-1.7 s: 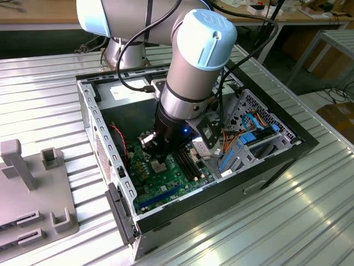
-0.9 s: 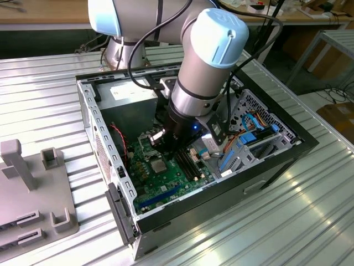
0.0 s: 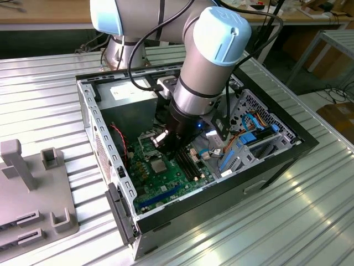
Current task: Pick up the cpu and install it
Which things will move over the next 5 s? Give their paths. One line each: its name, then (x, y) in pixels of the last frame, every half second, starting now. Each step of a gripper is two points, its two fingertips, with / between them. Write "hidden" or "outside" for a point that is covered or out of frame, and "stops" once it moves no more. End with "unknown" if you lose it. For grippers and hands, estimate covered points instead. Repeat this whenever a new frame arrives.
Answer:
gripper: (169, 157)/(169, 157) (171, 156)/(171, 156) (171, 156)/(171, 156) (171, 156)/(171, 157) (171, 156)/(171, 157) (171, 156)/(171, 157) (171, 156)/(171, 156) (171, 156)/(171, 156) (172, 154)/(172, 154) (171, 149)/(170, 149) (172, 145)/(171, 145)

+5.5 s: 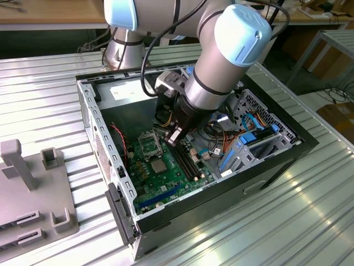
gripper: (171, 146)/(171, 146) (171, 145)/(171, 145) (169, 141)/(169, 141) (169, 138)/(169, 138) (168, 138)/(168, 138) (166, 136)/(166, 136) (166, 137)/(165, 137) stops

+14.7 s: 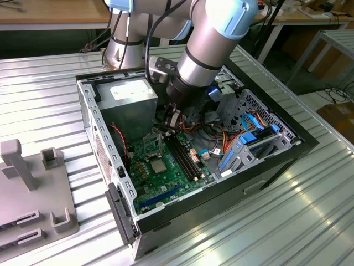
gripper: (163, 130)/(163, 130) (163, 130)/(163, 131) (163, 131)/(163, 131) (164, 132)/(164, 132) (164, 133)/(164, 133) (164, 134)/(164, 134) (164, 134)/(164, 134) (165, 134)/(165, 134) stops

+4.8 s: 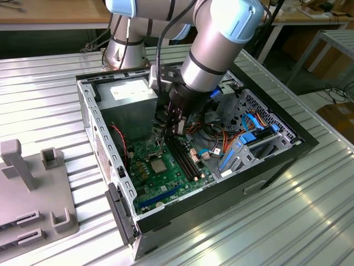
metal CPU socket retention bracket: (154, 148) (154, 148) (154, 149) (155, 150) (158, 163) (158, 166) stops
gripper: (165, 136)/(165, 137) (165, 137)/(165, 138) (166, 138)/(166, 139) (166, 141)/(166, 141) (167, 142)/(167, 143) (167, 143)/(167, 143) (167, 143)/(167, 143) (167, 143)/(167, 143) (169, 142)/(169, 143) (174, 141)/(174, 141) (172, 138)/(172, 138)

